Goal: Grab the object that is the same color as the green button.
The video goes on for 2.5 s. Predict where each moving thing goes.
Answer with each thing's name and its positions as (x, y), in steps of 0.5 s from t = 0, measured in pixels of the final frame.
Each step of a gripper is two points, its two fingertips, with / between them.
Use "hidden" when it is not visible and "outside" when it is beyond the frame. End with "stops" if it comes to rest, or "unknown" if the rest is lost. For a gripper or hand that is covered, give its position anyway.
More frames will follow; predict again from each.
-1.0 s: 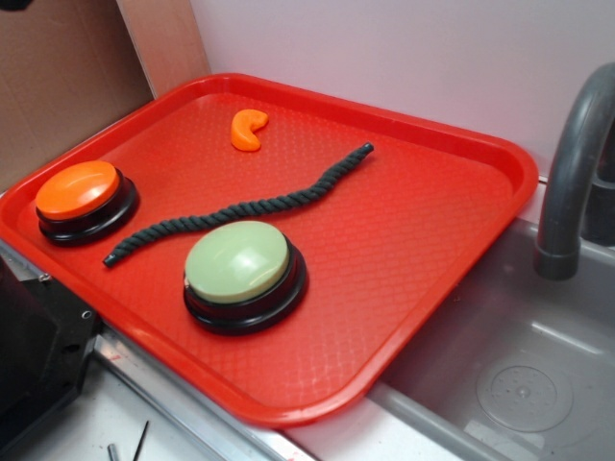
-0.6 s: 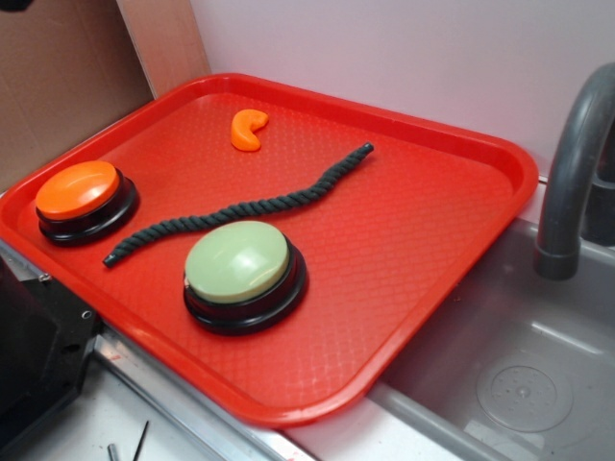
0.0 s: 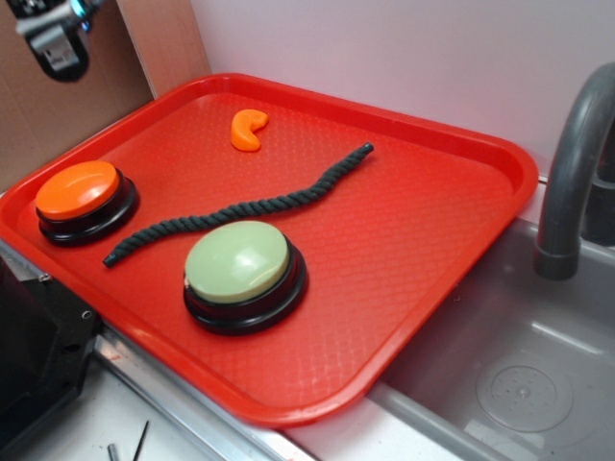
robot's right gripper: (91, 32)/(92, 63) (161, 112)/(151, 161) (186, 183)/(186, 234) (181, 219)/(180, 268) (182, 219)/(184, 250) (186, 229)/(187, 243)

